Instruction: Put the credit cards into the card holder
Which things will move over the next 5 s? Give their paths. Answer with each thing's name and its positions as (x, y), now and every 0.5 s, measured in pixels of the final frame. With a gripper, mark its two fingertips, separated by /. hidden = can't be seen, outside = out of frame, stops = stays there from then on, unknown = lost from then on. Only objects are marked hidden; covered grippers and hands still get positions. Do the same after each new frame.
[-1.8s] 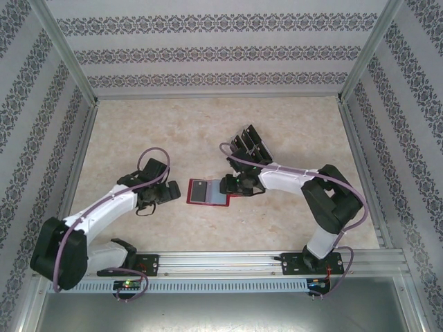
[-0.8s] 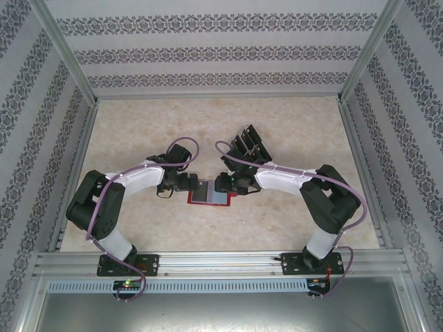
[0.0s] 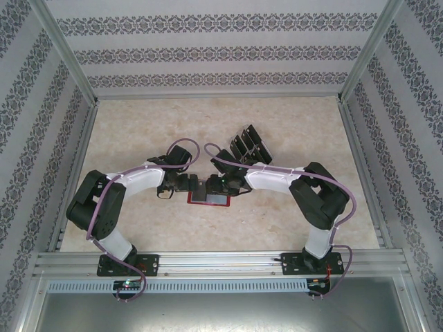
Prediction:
red card holder: (209, 192) (209, 192) (204, 192) (194, 190) stops
robot's left gripper: (169, 188)/(193, 187) (169, 187)/(192, 186) (157, 181)/(180, 172) (151, 179)/(174, 168) (140, 176)/(162, 163) (150, 179)/(174, 170) (159, 184)/(183, 180) (157, 190)/(181, 188) stops
robot's right gripper: (209, 191)/(218, 191) (204, 189)/(213, 190) (197, 189)/(206, 190) (179, 184)/(189, 185) (166, 179)/(175, 180) (195, 158)/(204, 161) (235, 153)/(244, 153) (245, 160)/(252, 158) (249, 163)/(256, 161) (251, 163)/(253, 162) (249, 163)/(249, 163)

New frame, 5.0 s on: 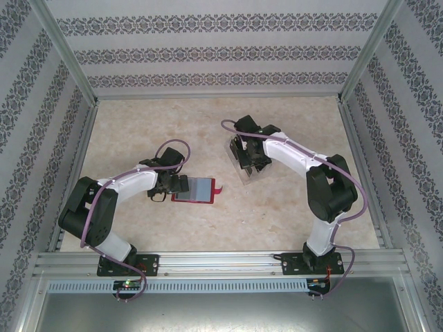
red card holder: (193, 190) (193, 190) (193, 190) (193, 190) (193, 190) (201, 190) (208, 190) (214, 190) stops
black credit card: (247, 164) (245, 156) (223, 165) (199, 185) (199, 188) (207, 187) (215, 186) (223, 185) stops
robot's left gripper: (158, 191)/(182, 188) (158, 191)/(182, 188) (158, 179)/(182, 176) (156, 181)/(180, 177) (156, 181)/(180, 177) (158, 182)/(182, 179) (170, 186)/(194, 186) (176, 190)/(199, 192) (178, 185)/(201, 187) (176, 188)/(200, 189) (176, 190)/(199, 191)
robot's right gripper: (249, 163)/(249, 163) (248, 156)/(248, 156) (225, 167)/(225, 167) (202, 185)/(203, 185) (205, 187)/(205, 187) (221, 193)/(221, 193) (219, 185)/(219, 185) (227, 185)/(227, 185) stops

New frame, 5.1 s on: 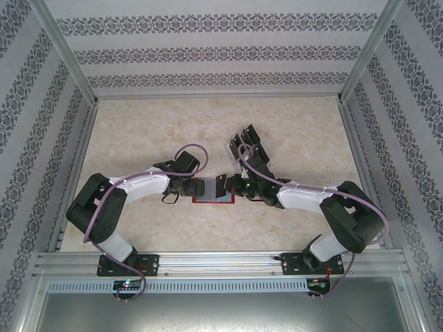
black credit card: (221, 185) (219, 186) (218, 185) (218, 186) (217, 186) (216, 187) (215, 188) (214, 189) stops
robot's right gripper: (226, 185)/(226, 185) (224, 185)/(224, 186) (222, 185)/(222, 185) (223, 187)/(224, 188) (223, 186)/(223, 186) (221, 187)/(221, 187) (221, 189)/(221, 189) (220, 189)/(220, 189) stops

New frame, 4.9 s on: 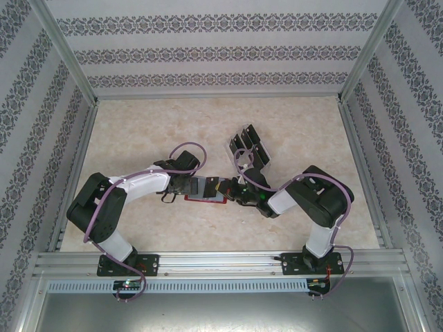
black credit card: (211, 187) (210, 190) (209, 189) (206, 189) (205, 189) (205, 189) (205, 189) (205, 189) (204, 189) (200, 188) (199, 189)
robot's left gripper: (166, 188)/(190, 189) (167, 188)/(190, 189) (167, 188)/(190, 189) (167, 188)/(190, 189) (166, 188)/(190, 189) (168, 188)/(192, 188) (183, 185)/(207, 186) (186, 189)/(210, 192) (182, 188)/(206, 191) (177, 187)/(201, 189) (173, 183)/(197, 183)

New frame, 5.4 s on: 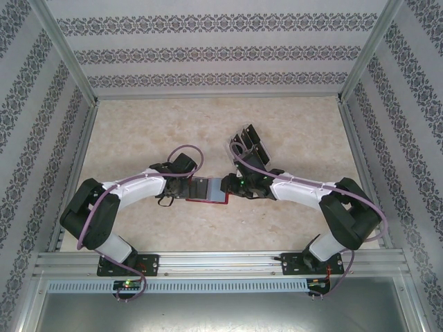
red card holder: (207, 190) (207, 190) (207, 190) (206, 190) (205, 190) (202, 189) (197, 187) stops
black credit card: (199, 189) (199, 189) (199, 189) (198, 188) (196, 188) (193, 187) (189, 185) (190, 185) hidden hidden hidden
robot's left gripper: (166, 192)/(190, 192) (166, 193)/(190, 193) (168, 193)/(191, 193) (168, 193)/(191, 193) (159, 187)/(184, 182) (154, 187)/(178, 179) (153, 185)/(177, 175) (147, 184)/(170, 173) (143, 176)/(166, 164) (153, 182)/(177, 176) (164, 182)/(187, 180)
robot's right gripper: (222, 187)/(229, 189) (218, 194)/(225, 195) (213, 194)/(220, 195) (206, 190)/(213, 191) (204, 189)/(211, 191) (198, 185)/(205, 187) (185, 183)/(192, 185) (169, 180)/(176, 182) (161, 159)/(168, 162) (195, 167)/(202, 170) (202, 190)/(209, 191)

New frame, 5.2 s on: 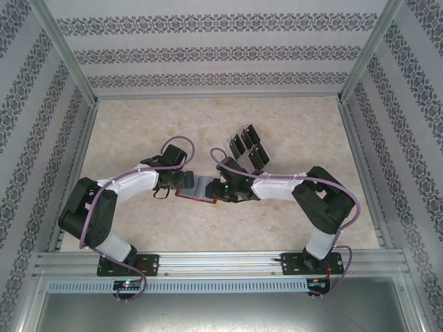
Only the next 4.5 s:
robot's right gripper: (208, 194)/(215, 195) (217, 189)/(223, 191) (219, 171)/(226, 172) (240, 149)/(248, 148) (239, 150)/(244, 148) (253, 153)/(259, 152) (256, 158)/(261, 156) (256, 159)/(261, 158) stops

